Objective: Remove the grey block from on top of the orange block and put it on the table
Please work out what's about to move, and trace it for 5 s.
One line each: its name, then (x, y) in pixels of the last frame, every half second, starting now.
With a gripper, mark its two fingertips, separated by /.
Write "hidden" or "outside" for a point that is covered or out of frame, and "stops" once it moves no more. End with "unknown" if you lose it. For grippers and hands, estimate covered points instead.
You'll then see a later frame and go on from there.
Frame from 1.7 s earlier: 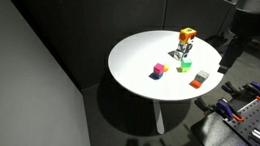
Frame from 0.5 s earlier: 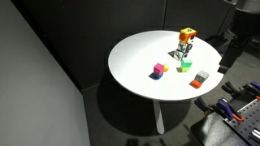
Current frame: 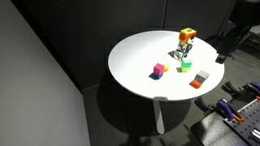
gripper: (232, 51)/(220, 62) (225, 43)/(212, 52) (213, 42)/(201, 48) (211, 47)/(199, 53) (211, 51)/(202, 58) (213, 51)/(205, 59) (213, 52)/(205, 59) (214, 56)/(205, 63) (214, 61)/(205, 68) (211, 66)/(202, 72) (209, 71)/(200, 77)

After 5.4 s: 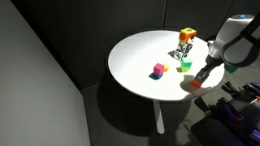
grey block: (202, 77) (202, 76) (199, 73) (194, 68) (186, 63) (179, 61) (174, 59) (169, 58) (165, 58) stops
gripper: (207, 74)/(200, 79) (205, 75)/(200, 79) (204, 72)/(199, 76) (198, 66)/(193, 70) (190, 61)/(186, 65) (182, 59)/(178, 63) (177, 57)/(173, 61) (172, 56)/(168, 59) (169, 56)/(165, 59) (167, 55)/(163, 58) (167, 58)/(163, 61)

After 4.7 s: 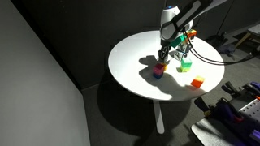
grey block: (163, 58) (166, 61) (167, 63) (168, 64) stops
gripper: (166, 56)/(163, 59) (169, 59)/(165, 62) (171, 60)/(167, 64) (171, 62)/(167, 65) (171, 60)/(165, 66) (169, 58)/(163, 64) (168, 54)/(162, 60) (172, 51)/(165, 57) (178, 50)/(171, 56) (186, 49)/(178, 55) (193, 48)/(184, 54)

